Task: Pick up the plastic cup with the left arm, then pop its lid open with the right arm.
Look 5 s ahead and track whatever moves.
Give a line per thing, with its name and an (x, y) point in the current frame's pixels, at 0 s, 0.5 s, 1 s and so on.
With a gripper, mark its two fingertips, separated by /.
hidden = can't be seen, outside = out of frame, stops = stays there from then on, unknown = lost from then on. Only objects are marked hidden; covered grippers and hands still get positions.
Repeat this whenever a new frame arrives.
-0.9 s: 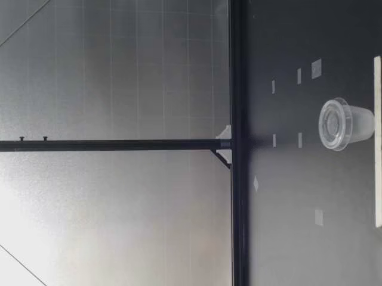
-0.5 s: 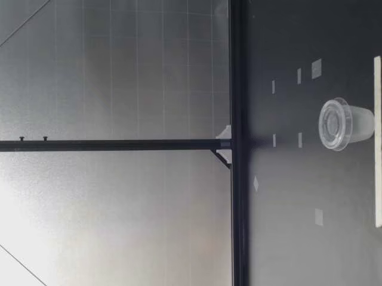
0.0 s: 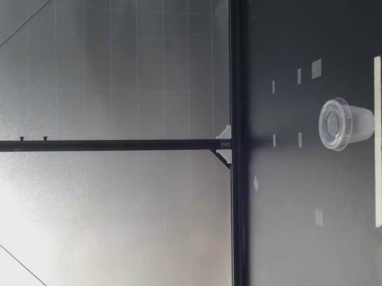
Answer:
clear plastic cup with lid: (346, 124) (346, 124) (346, 124) (346, 124) (346, 124) (346, 124) (346, 124) (345, 125) (348, 121) (342, 118) (328, 116)
robot's left gripper: outside outside (155, 261)/(159, 274) (236, 216)/(255, 224) (293, 189)/(325, 195) (304, 172)/(339, 175) (320, 156)/(358, 156) (324, 146)/(362, 145) (322, 144)/(361, 142) (325, 144)/(362, 142) (339, 142)/(367, 140)
robot's right gripper: outside (103, 24)/(103, 24) (175, 62)/(175, 62) (247, 95)/(247, 95) (275, 102)/(275, 102) (299, 100)/(299, 100) (302, 107)/(302, 107) (323, 102)/(323, 102) (330, 99)/(330, 99) (338, 97)/(338, 97) (337, 99)/(337, 99)

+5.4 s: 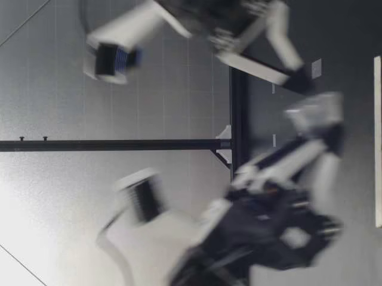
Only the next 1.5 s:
clear plastic cup with lid: (317, 115) (250, 127) (183, 140) (143, 147)
robot's left gripper: (308, 137)/(320, 136) (154, 160)/(160, 160) (154, 157)/(160, 157) (162, 157)/(167, 157)
robot's right gripper: (290, 85)/(289, 84) (85, 50)/(167, 56) outside/(24, 101) outside/(21, 49)

